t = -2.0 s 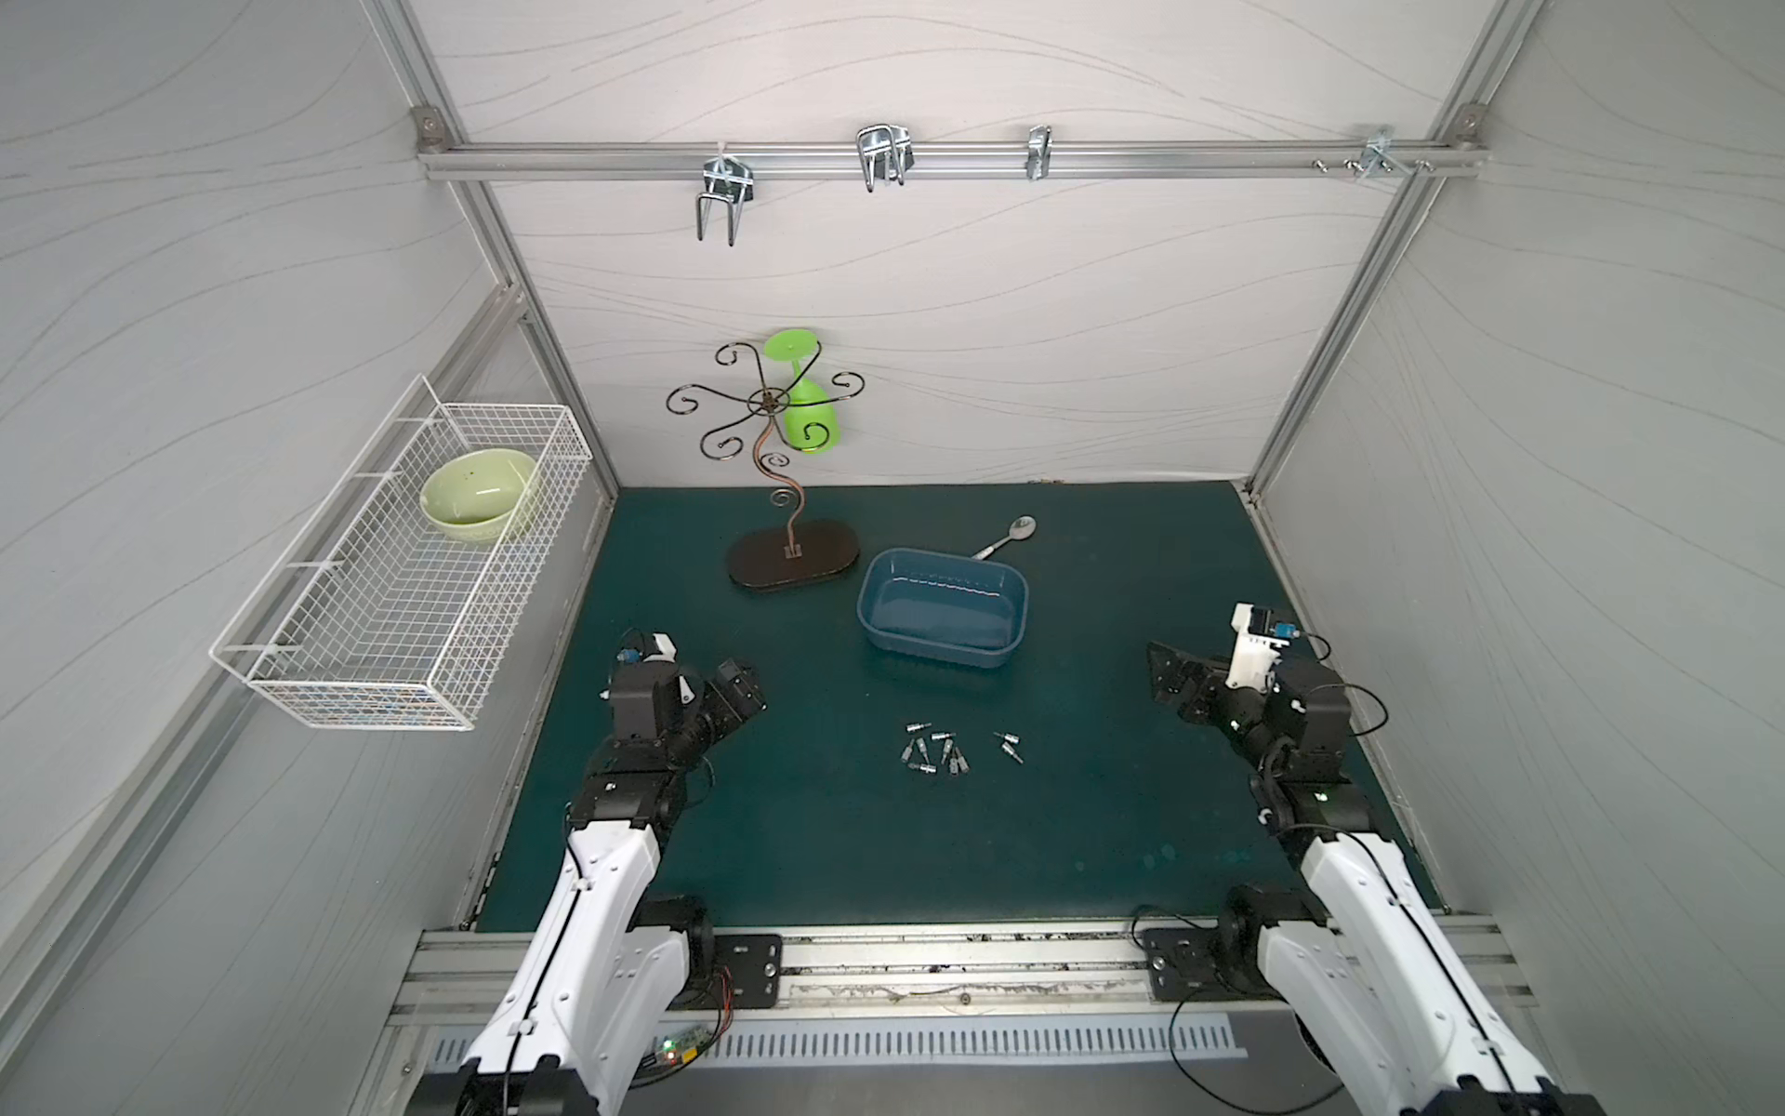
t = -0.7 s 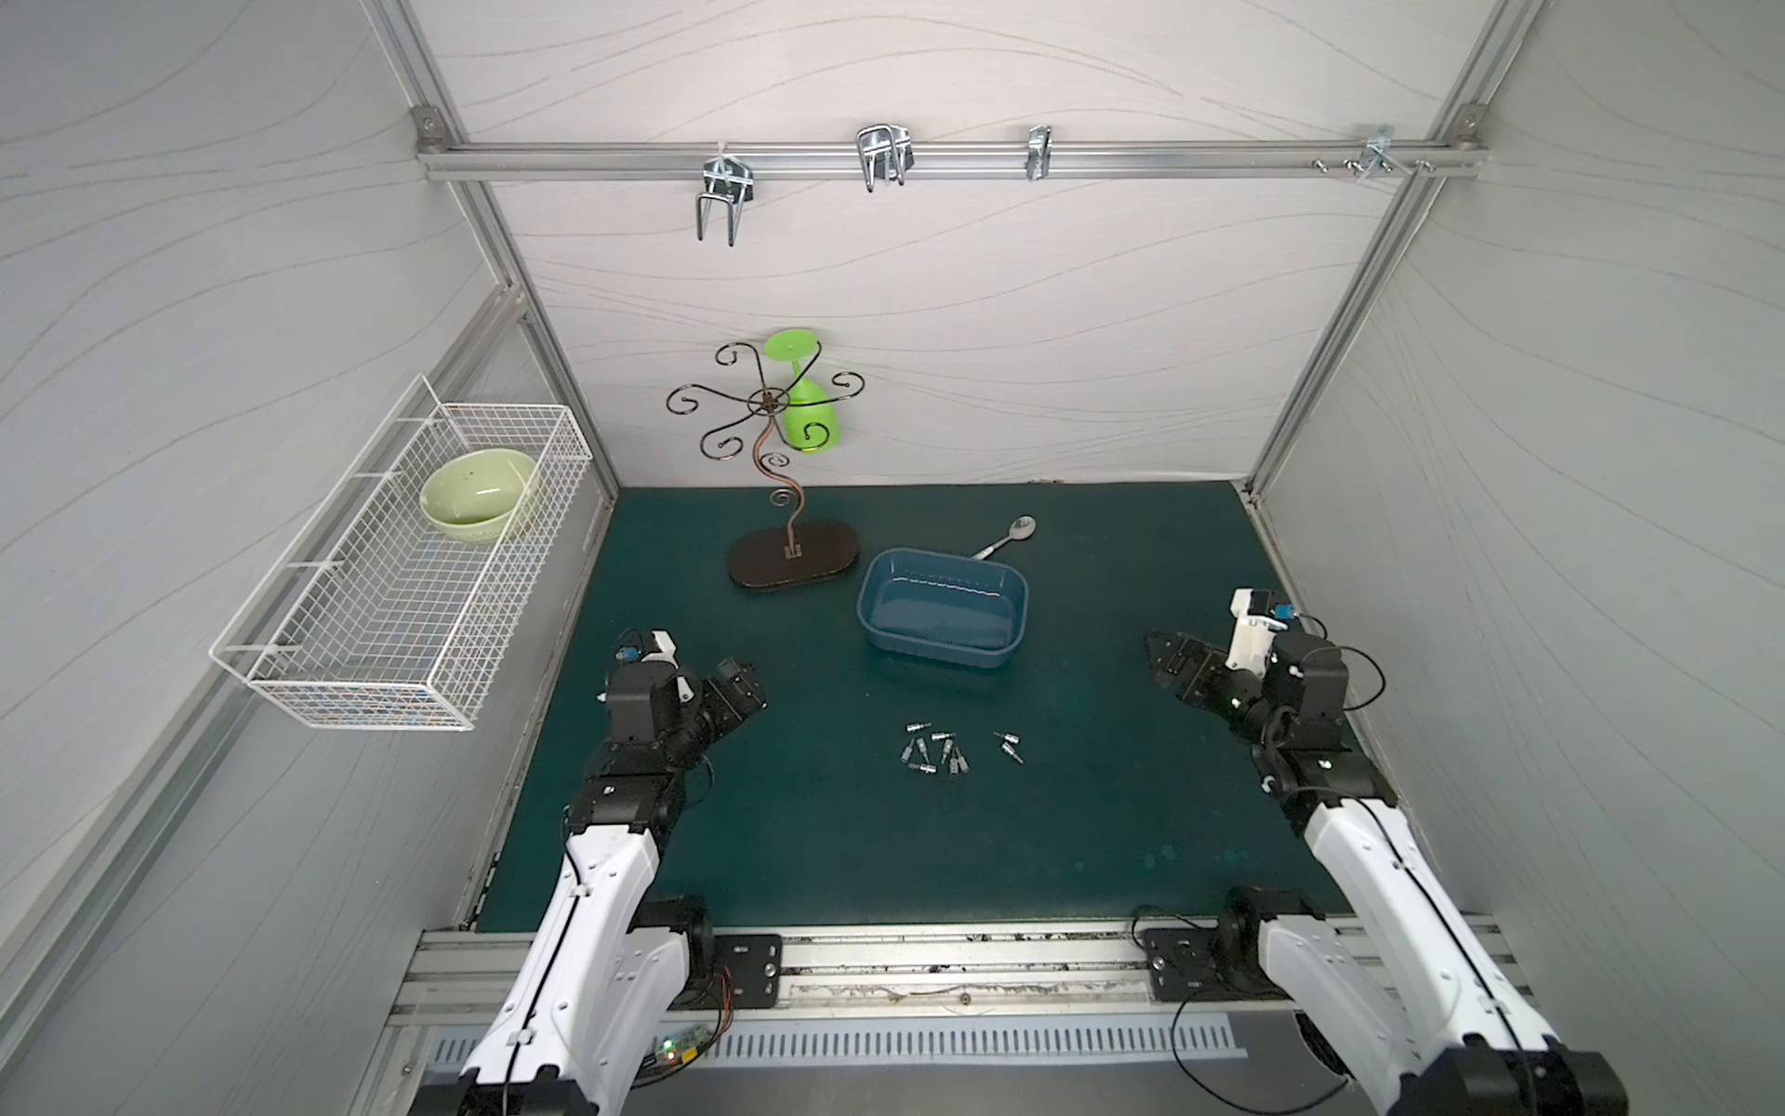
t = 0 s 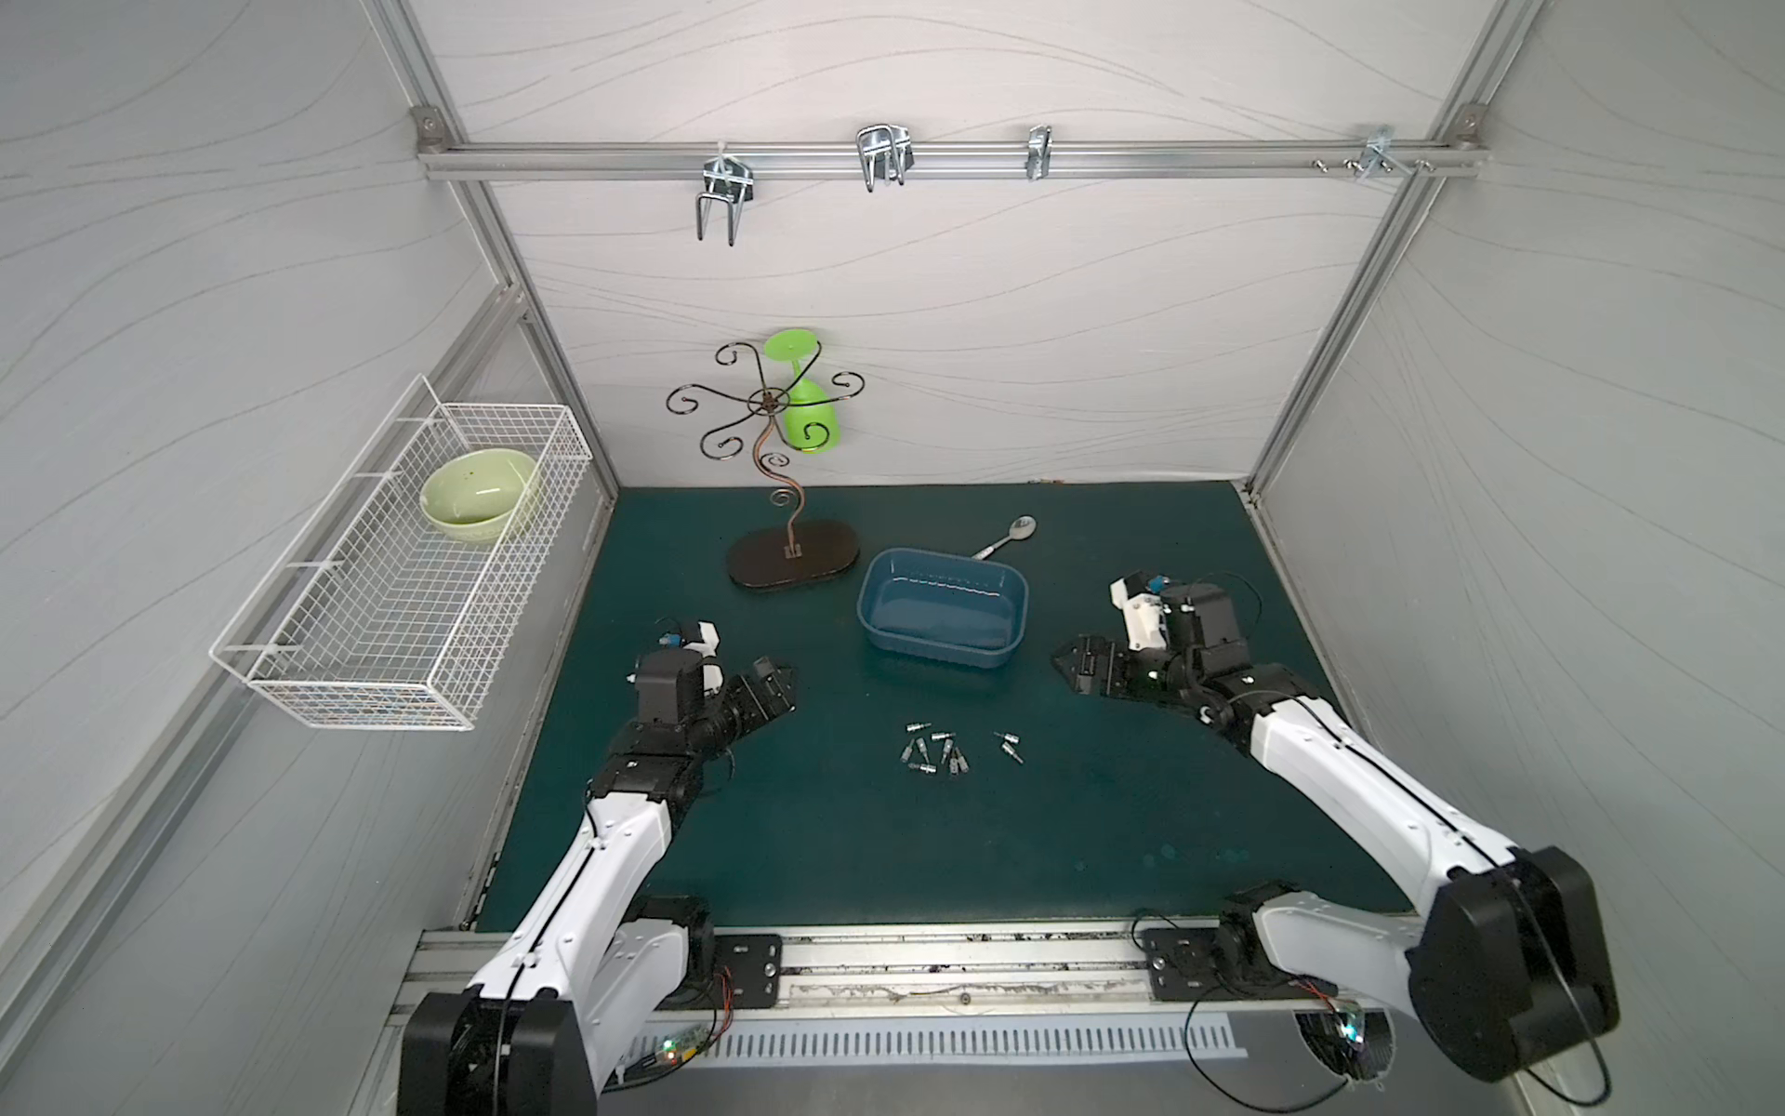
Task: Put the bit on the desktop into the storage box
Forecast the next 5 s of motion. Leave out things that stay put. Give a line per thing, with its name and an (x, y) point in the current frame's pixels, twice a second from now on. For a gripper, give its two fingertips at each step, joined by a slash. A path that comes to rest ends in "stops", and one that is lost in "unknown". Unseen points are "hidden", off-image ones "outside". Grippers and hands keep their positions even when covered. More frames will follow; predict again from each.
left gripper: (795, 697)/(784, 670) (814, 714)/(806, 684) stops
right gripper: (1074, 692)/(1052, 658) (1021, 756)/(999, 728) (1026, 773)/(1000, 745) (1026, 778)/(1001, 751) (1018, 773)/(999, 748) (1012, 773)/(999, 753) (1008, 778)/(1000, 766) (1009, 755)/(1003, 747) (1006, 685)/(1001, 677) (986, 641)/(980, 632) (983, 642)/(970, 628)

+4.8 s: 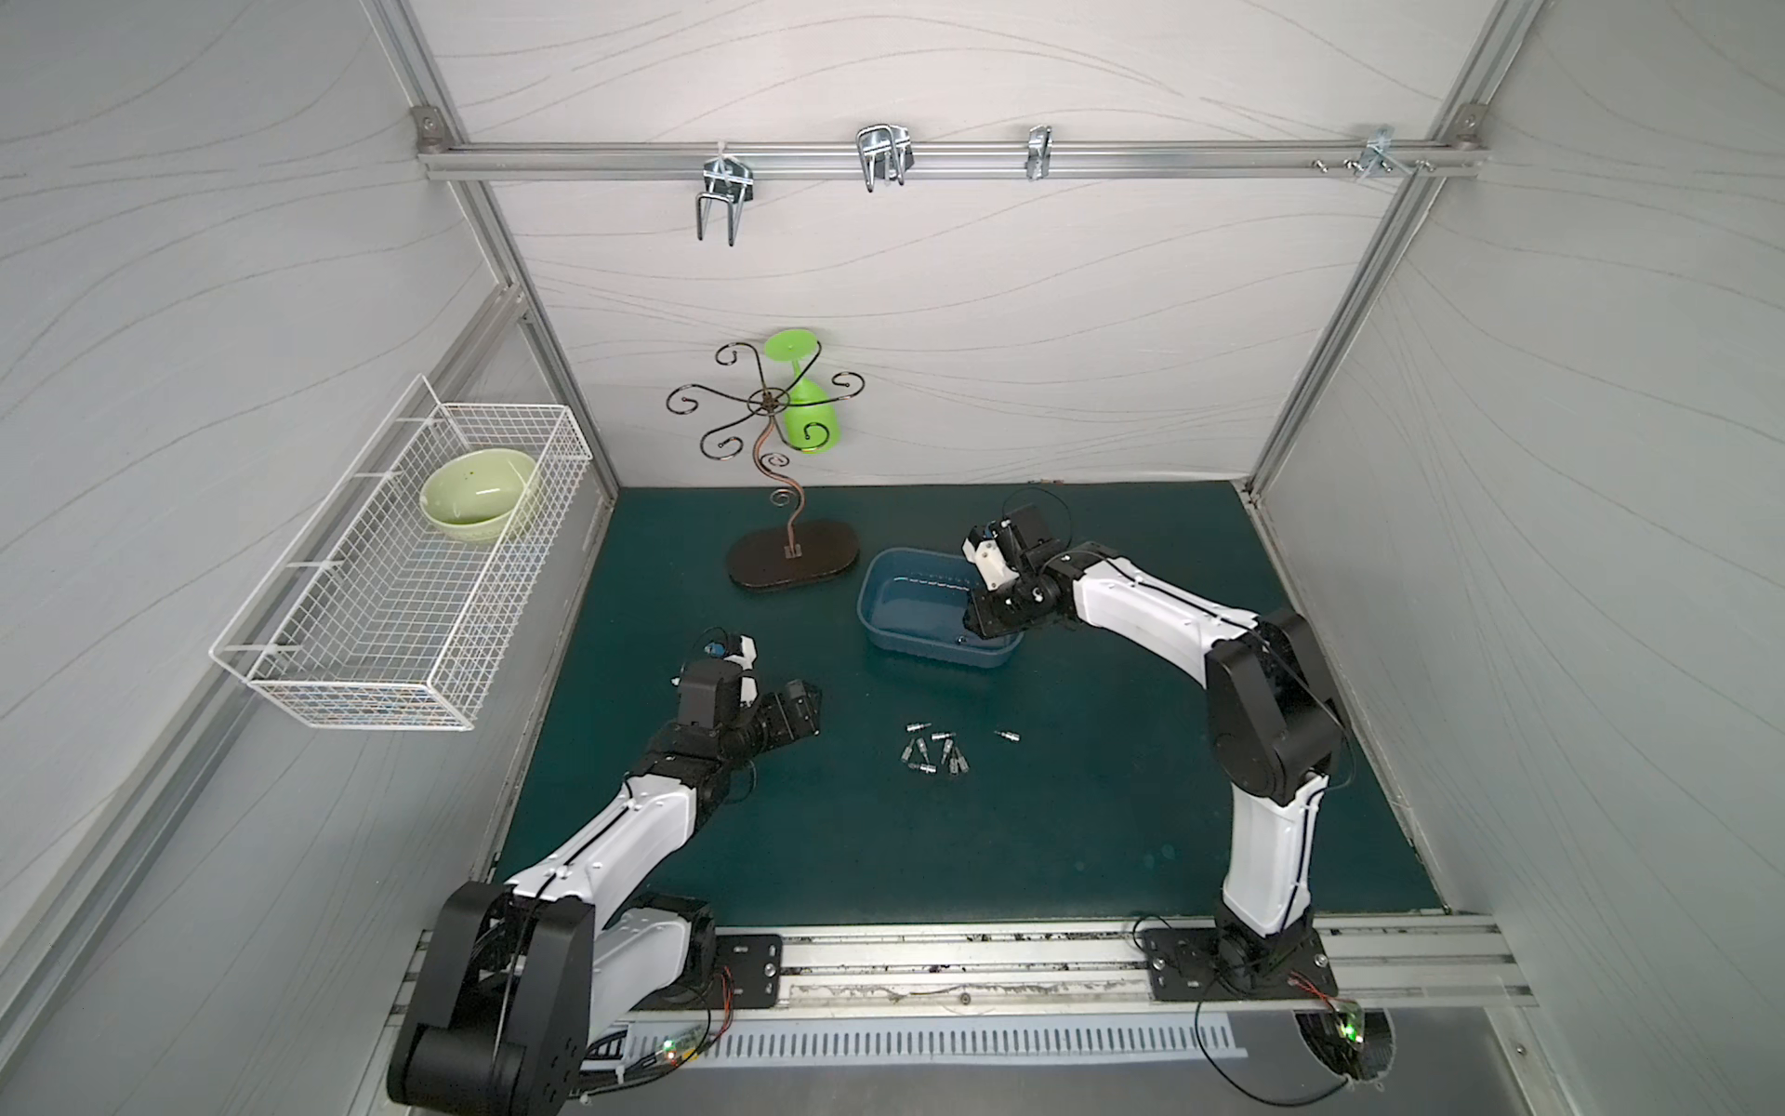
small silver bit: hidden (965, 642) hidden hidden hidden (979, 594) (979, 594) (979, 594) hidden hidden hidden
right gripper: (976, 636)/(968, 625) (993, 650)/(973, 633) (1010, 706)/(987, 684) (1012, 724)/(989, 702) (1014, 742)/(992, 720) (1015, 753)/(996, 734) (1010, 752)/(997, 737) (1007, 751)/(1001, 742) (997, 710)/(991, 701) (985, 658)/(979, 649) (968, 637)/(960, 627)

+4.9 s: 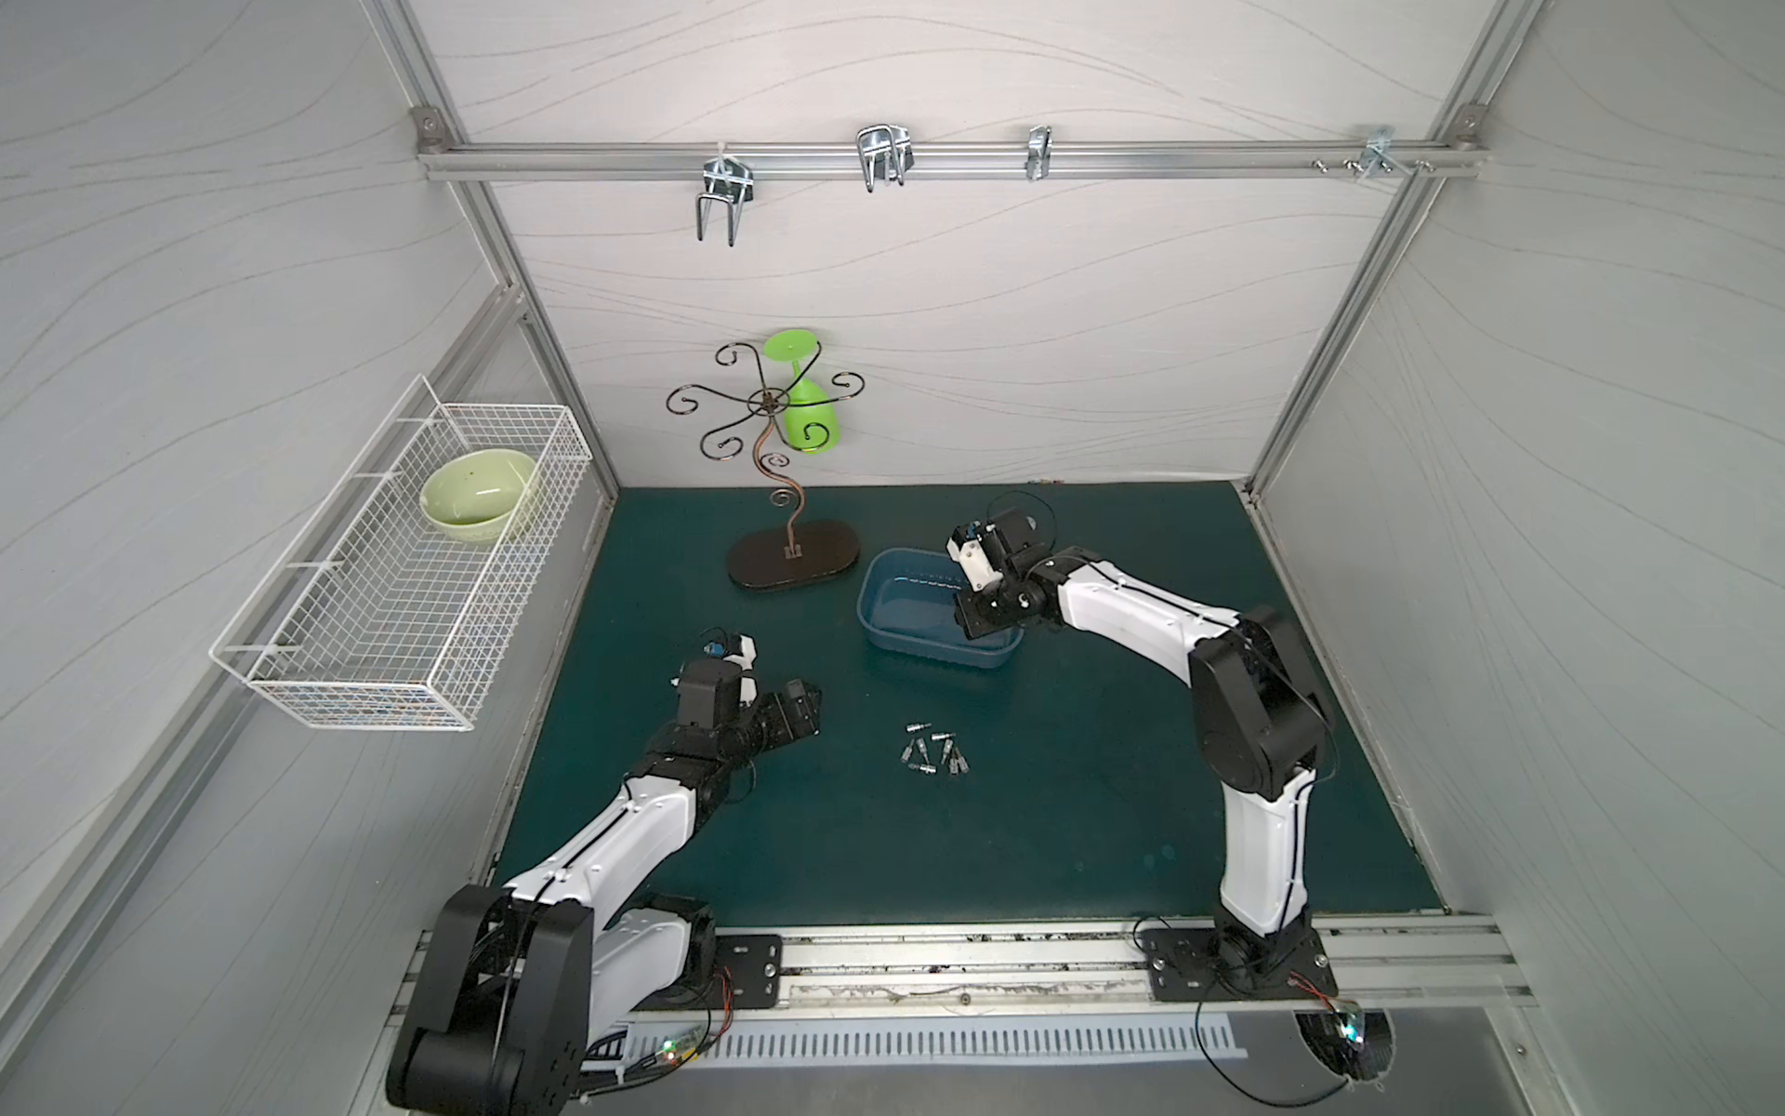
small silver bit: (915, 728) (915, 728) (915, 728) hidden hidden hidden hidden hidden hidden hidden (943, 631)
right gripper: (968, 636)/(962, 628) (968, 642)/(948, 625) (956, 713)/(928, 688) (939, 731)/(913, 707) (926, 745)/(901, 724) (924, 745)/(903, 728) (918, 742)/(909, 734) (918, 742)/(912, 737) (928, 718)/(920, 711) (957, 656)/(948, 648) (965, 613)/(951, 588)

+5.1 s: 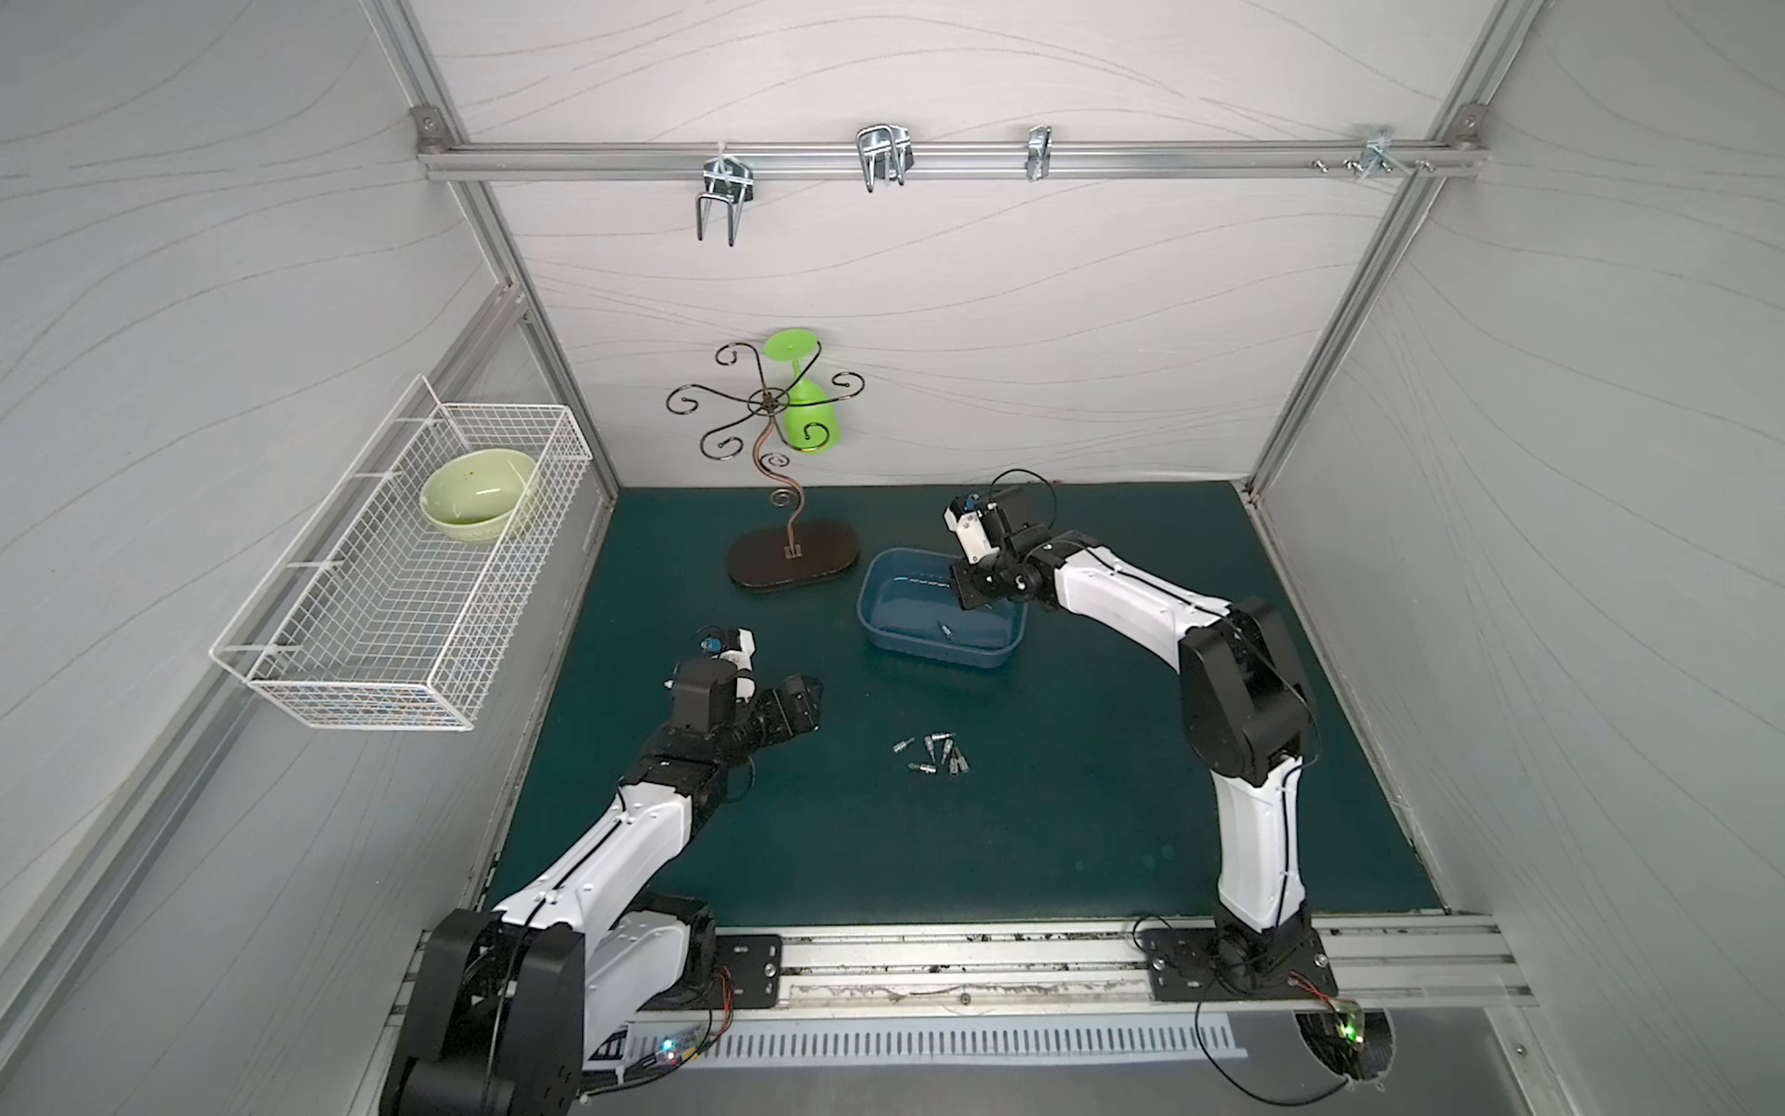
left gripper: (820, 720)/(814, 686) (832, 726)/(828, 691) (865, 756)/(867, 717) (890, 773)/(895, 728) (906, 778)/(920, 737) (906, 778)/(920, 742) (904, 778)/(918, 748) (906, 774)/(915, 755) (906, 769)/(911, 758) (907, 751)/(913, 742) (927, 683)/(930, 674)
right gripper: (965, 608)/(951, 580) (999, 628)/(985, 596) (1046, 700)/(1026, 661) (1074, 742)/(1057, 695) (1077, 731)/(1063, 681) stops

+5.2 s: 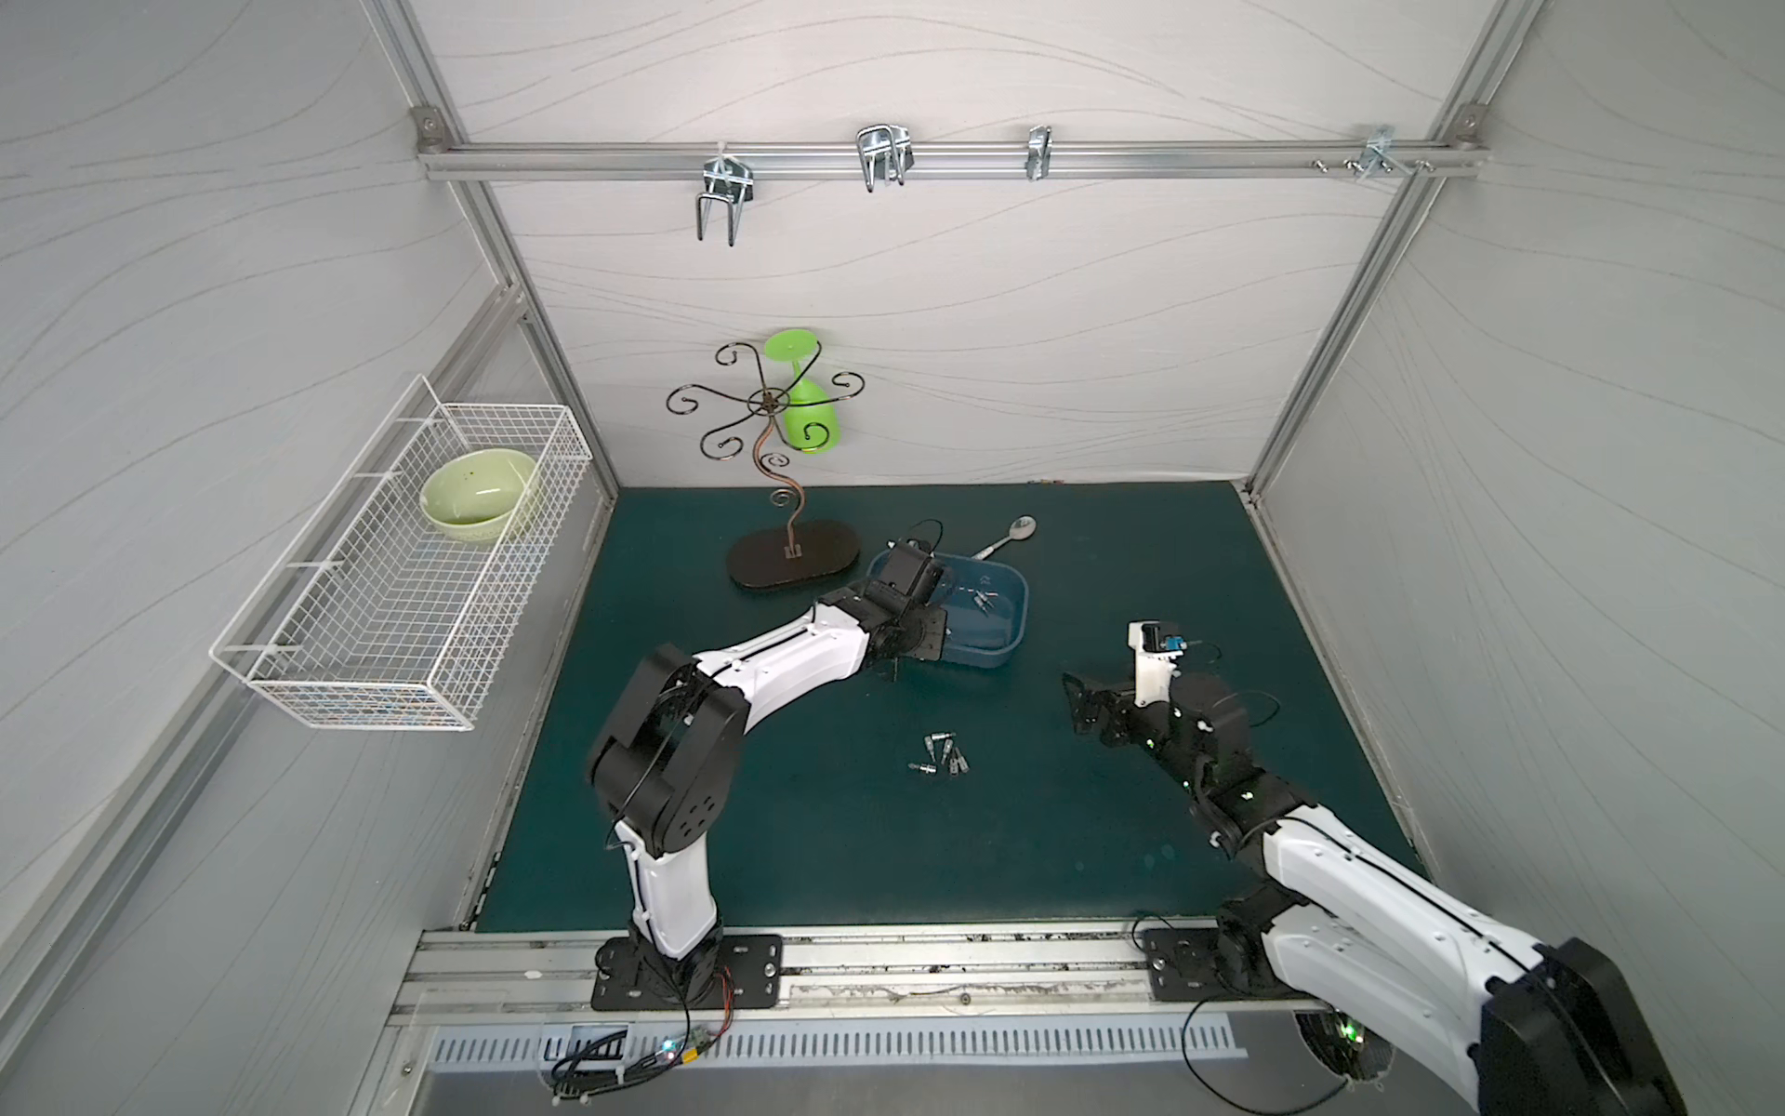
left gripper: (934, 656)/(937, 647) (948, 636)/(954, 619) (926, 682)/(933, 642) (925, 731)/(935, 692) (928, 766)/(939, 732) (935, 775)/(946, 745) (936, 774)/(948, 747) (938, 770)/(948, 751) (940, 768)/(946, 755) (940, 765)/(946, 756) (954, 725)/(959, 714)

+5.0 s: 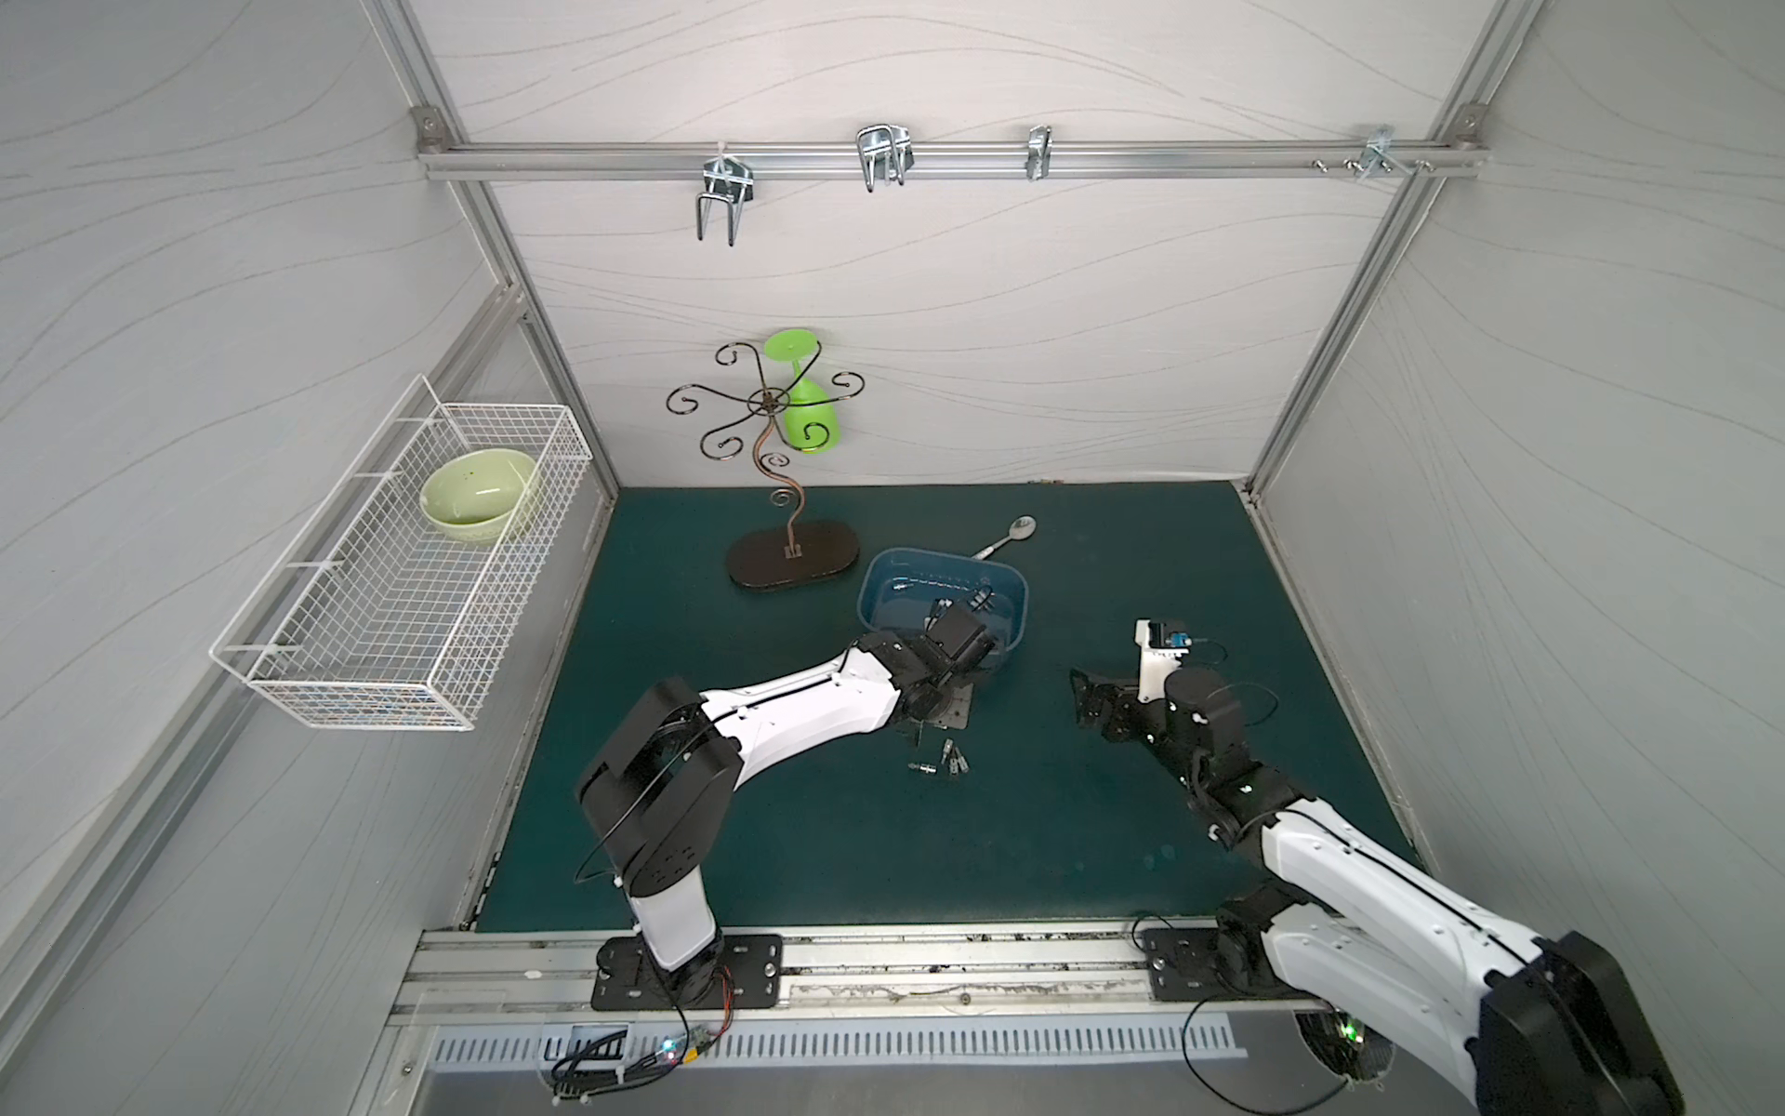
left gripper: (954, 725)/(959, 714) (957, 644)/(962, 633) (968, 625)/(976, 600) (951, 653)/(960, 621) (945, 730)/(957, 691) (936, 759)/(950, 721) (943, 763)/(957, 727) (945, 770)/(959, 736) (948, 770)/(959, 744) stops

